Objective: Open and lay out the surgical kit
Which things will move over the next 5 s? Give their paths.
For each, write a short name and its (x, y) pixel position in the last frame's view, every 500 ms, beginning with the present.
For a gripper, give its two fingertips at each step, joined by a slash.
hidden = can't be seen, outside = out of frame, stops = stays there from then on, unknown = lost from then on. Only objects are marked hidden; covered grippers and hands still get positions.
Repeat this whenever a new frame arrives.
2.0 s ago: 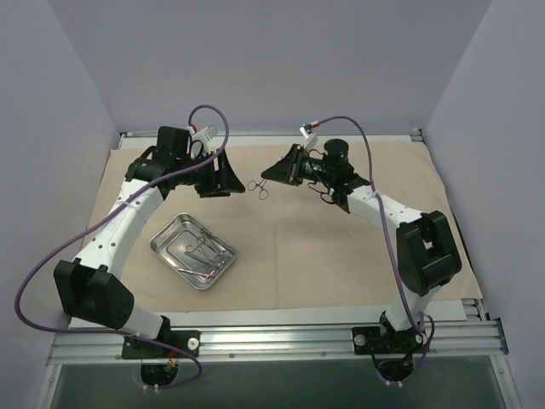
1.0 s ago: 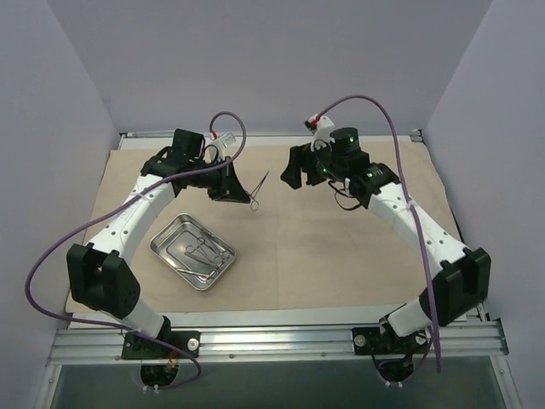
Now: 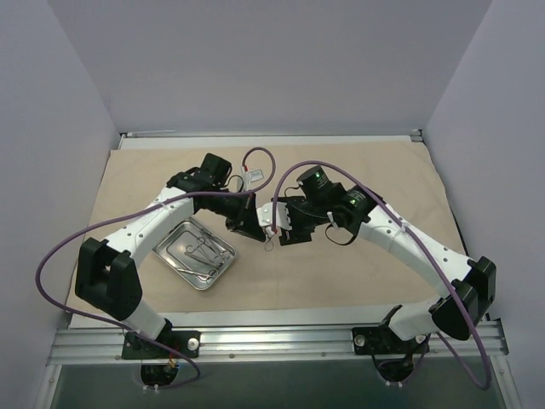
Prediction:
steel ring-handled forceps: (272, 234) (273, 233) (274, 231) (303, 207) (333, 182) (348, 171) (350, 172) hidden hidden hidden (350, 172)
robot's left gripper: (266, 238)/(266, 238) (269, 239)/(269, 239) (260, 230)/(267, 229) (205, 206)/(218, 202) (205, 216)/(218, 213) (210, 223)/(222, 220) (210, 229)/(222, 226) (198, 230)/(212, 225) (190, 246)/(201, 240) (191, 247)/(198, 243) (192, 250)/(199, 246)
robot's right gripper: (284, 235)/(280, 214) (282, 237)/(278, 222) (287, 232)/(286, 226) (309, 196)/(312, 193) (338, 168)/(341, 165) (353, 176)/(356, 173) (351, 177)/(358, 171) (322, 156)/(336, 150) (285, 183)/(303, 174) (294, 190)/(312, 182) (295, 193)/(312, 184)

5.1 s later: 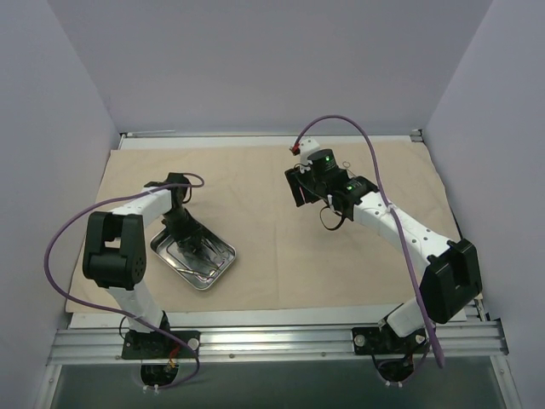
steel ring-handled forceps: (202, 253) (202, 253) (202, 253) (201, 253) (199, 254) (196, 254) (195, 253) (195, 253) (195, 253) (192, 251) (185, 244)
robot's left gripper: (193, 250)/(200, 246) (194, 250)/(202, 246) (193, 239)/(201, 234) (199, 253)/(207, 248) (201, 252)/(202, 252) (194, 242)/(194, 242) (184, 243)/(194, 238) (184, 244)/(187, 243) (184, 250)/(189, 248) (185, 248)/(185, 248) (175, 233)/(175, 233)
robot's right gripper: (294, 193)/(312, 184) (294, 194)/(312, 185) (293, 197)/(311, 188) (295, 200)/(314, 190) (296, 201)/(314, 191) (287, 201)/(304, 191) (259, 198)/(274, 187) (267, 205)/(282, 193) (269, 206)/(284, 194) (270, 206)/(286, 195) (261, 204)/(276, 194)

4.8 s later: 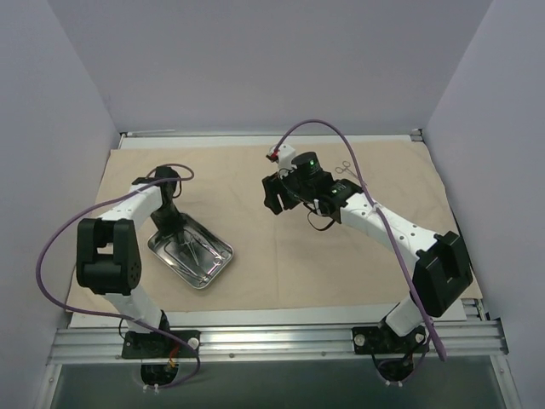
steel ring-handled forceps: (188, 246) (178, 238) (174, 239) (171, 240) (171, 242) (171, 242) (171, 242) (181, 237) (197, 233) (207, 244) (206, 251)
robot's left gripper: (178, 242)/(178, 242) (173, 230)/(173, 230) (169, 221)/(170, 220) (173, 236)/(183, 231) (192, 261)/(200, 255) (193, 257)/(199, 253) (190, 258)/(196, 254) (193, 256)/(193, 256) (195, 230)/(195, 230) (201, 229)/(203, 228) (199, 245)/(214, 238)
robot's right gripper: (265, 203)/(280, 192) (243, 207)/(256, 195) (205, 234)/(218, 219) (237, 208)/(253, 194) (259, 201)/(276, 189) (262, 203)/(280, 190) (263, 204)/(280, 191) (263, 204)/(280, 191) (253, 200)/(269, 191) (231, 191)/(246, 187) (244, 199)/(261, 196)

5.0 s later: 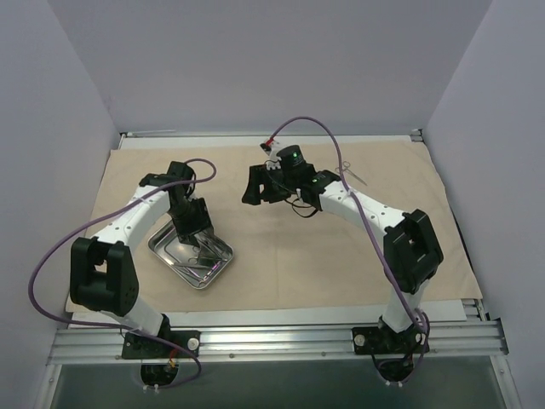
robot's left gripper: (200, 245)/(214, 238) (200, 257)/(209, 250) (203, 262)/(210, 255) (207, 266)/(213, 258) (211, 262)/(211, 261) (202, 245)/(202, 245) (190, 242)/(200, 232) (194, 250)/(202, 239) (200, 253)/(208, 243) (200, 256)/(207, 247) (203, 252)/(209, 245)
robot's right gripper: (244, 199)/(260, 196) (254, 200)/(271, 196) (259, 203)/(276, 199) (262, 204)/(279, 200) (266, 201)/(283, 197) (268, 199)/(284, 195) (265, 194)/(281, 190) (266, 201)/(282, 197) (269, 206)/(285, 203) (270, 210)/(286, 207) (270, 211)/(286, 207)

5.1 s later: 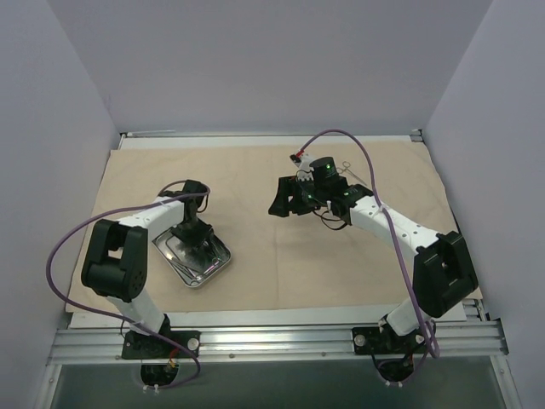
steel ring-handled forceps: (203, 248) (203, 248) (200, 251) (197, 247) (197, 247) (198, 249) (198, 251) (198, 251) (198, 251) (199, 248) (202, 220)
robot's left gripper: (204, 251)/(209, 245) (207, 247)/(208, 247) (196, 253)/(197, 253) (192, 235)/(192, 235) (186, 227)/(195, 223) (185, 250)/(195, 245) (193, 259)/(207, 253) (194, 262)/(204, 257) (200, 261)/(201, 261) (198, 256)/(198, 256) (198, 240)/(198, 240)
robot's right gripper: (270, 211)/(286, 207) (271, 210)/(287, 206) (272, 210)/(288, 206) (270, 205)/(286, 202) (265, 197)/(281, 194) (265, 199)/(282, 196) (266, 202)/(282, 200) (268, 206)/(284, 204) (270, 208)/(286, 205) (270, 206)/(287, 203) (259, 202)/(274, 200)

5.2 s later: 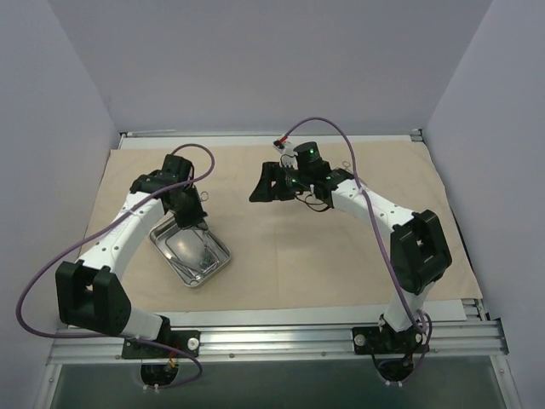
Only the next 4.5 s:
steel ring-handled forceps: (203, 210) (226, 188) (242, 173) (248, 170) (250, 170) (261, 168) (310, 166) hidden hidden hidden
robot's left gripper: (206, 227)/(206, 227) (235, 201)/(235, 201) (246, 191)/(246, 191) (251, 188)/(251, 188) (253, 190)/(253, 190) (222, 196)/(234, 191) (189, 214)/(210, 215) (192, 220)/(213, 223) (195, 221)/(216, 226) (195, 221)/(217, 226)
robot's right gripper: (250, 199)/(264, 197) (243, 178)/(249, 179) (245, 170)/(246, 171) (245, 171)/(245, 173) (244, 170)/(244, 171) (256, 160)/(260, 159) (324, 178)/(328, 175) (339, 187)/(342, 184) stops

